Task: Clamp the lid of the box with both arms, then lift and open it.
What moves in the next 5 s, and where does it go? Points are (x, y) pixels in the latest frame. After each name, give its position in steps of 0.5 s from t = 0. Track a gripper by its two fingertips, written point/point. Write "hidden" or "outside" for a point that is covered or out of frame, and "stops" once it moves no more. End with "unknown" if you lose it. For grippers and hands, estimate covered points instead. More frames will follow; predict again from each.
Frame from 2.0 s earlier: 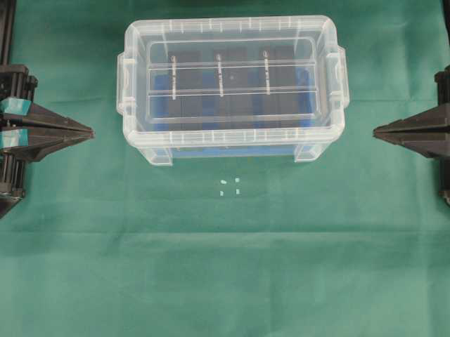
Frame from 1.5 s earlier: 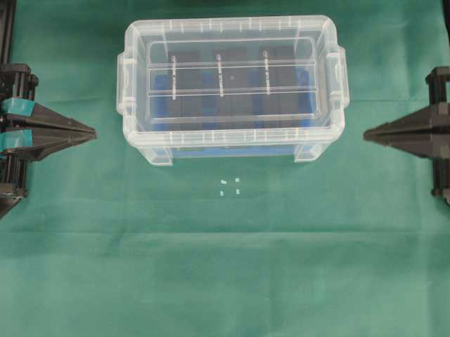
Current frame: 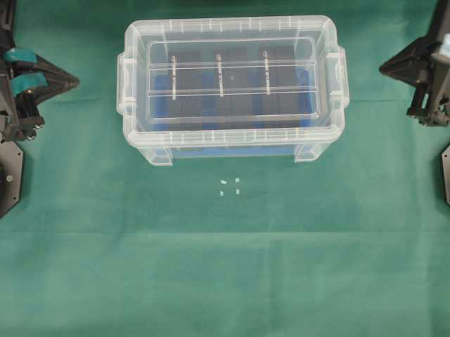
clear plastic box lid: (233, 79) (233, 79) (233, 79) (233, 79) (233, 79) (234, 79) (235, 79) (234, 77) (232, 71) (232, 66) (233, 73)
robot's left gripper: (74, 80)/(75, 81) (75, 87)/(76, 87) (68, 95)/(68, 96) (67, 97)/(67, 98) (100, 94)/(100, 95) (123, 93)/(123, 93) (123, 93)/(123, 93) (120, 93)/(120, 94) (113, 87)/(113, 88) (111, 81)/(111, 82) (112, 89)/(112, 90)
robot's right gripper: (387, 67)/(388, 65) (388, 81)/(389, 79) (393, 85)/(394, 83) (393, 85)/(393, 83) (370, 80)/(370, 78) (346, 81)/(346, 79) (345, 81)/(345, 79) (343, 82)/(344, 79) (346, 74)/(346, 72) (348, 70)/(349, 68) (349, 74)/(349, 71)

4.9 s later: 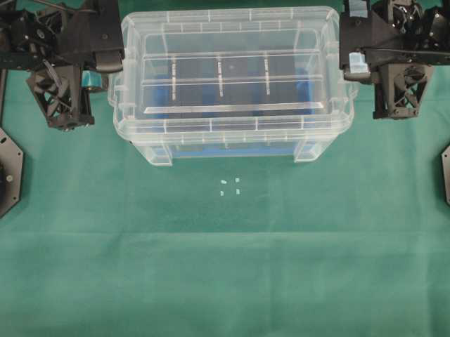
clear plastic box lid: (233, 69) (233, 90) (233, 133) (232, 164) (232, 191) (234, 204) (237, 219) (238, 229) (235, 234) (236, 240) (236, 245)
robot's left gripper: (112, 85)/(112, 85) (111, 111)/(111, 112) (109, 150)/(109, 151) (107, 179)/(107, 180) (108, 200)/(108, 200) (115, 217)/(115, 218) (113, 229)/(113, 230) (118, 244)/(118, 244) (121, 244)/(121, 245) (134, 249)/(134, 250) (137, 253)/(137, 254)
robot's right gripper: (349, 72)/(350, 70) (348, 93)/(349, 91) (349, 126)/(349, 123) (351, 166)/(352, 164) (352, 190)/(352, 188) (354, 200)/(354, 197) (353, 218)/(353, 216) (356, 226)/(356, 224) (346, 233)/(346, 231) (342, 241)/(342, 238) (335, 249)/(335, 247)

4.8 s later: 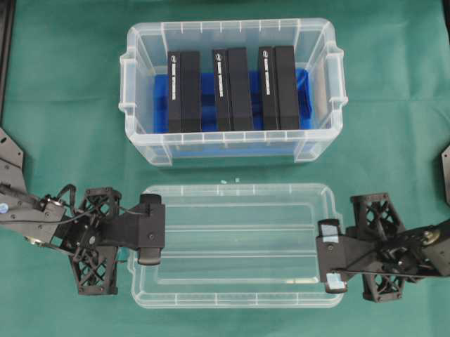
robot's left gripper: (136, 250)/(136, 251) (135, 253)/(135, 254) (124, 256)/(124, 257) (100, 247)/(100, 247) (105, 254)/(105, 254) (115, 264)/(115, 265) (125, 270)/(125, 271) (139, 212)/(139, 213) (143, 139)/(143, 140) (126, 81)/(126, 81) (113, 70)/(113, 71)
robot's right gripper: (338, 247)/(338, 245) (332, 250)/(332, 248) (344, 246)/(344, 244) (359, 242)/(359, 240) (354, 245)/(354, 243) (349, 240)/(349, 238) (345, 237)/(345, 235) (340, 180)/(340, 178) (348, 98)/(349, 95) (365, 38)/(366, 36) (370, 32)/(371, 30)

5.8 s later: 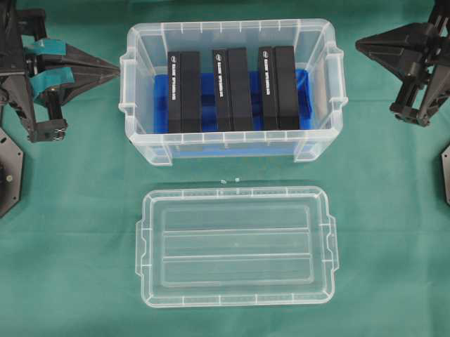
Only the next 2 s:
robot's left gripper: (114, 72)/(114, 73) (113, 72)/(113, 72) (113, 72)/(114, 72) (117, 96)/(117, 97) (118, 99)/(118, 99)
robot's right gripper: (364, 43)/(365, 41) (361, 49)/(362, 47) (360, 49)/(361, 47) (356, 59)/(357, 56) (353, 66)/(354, 64)

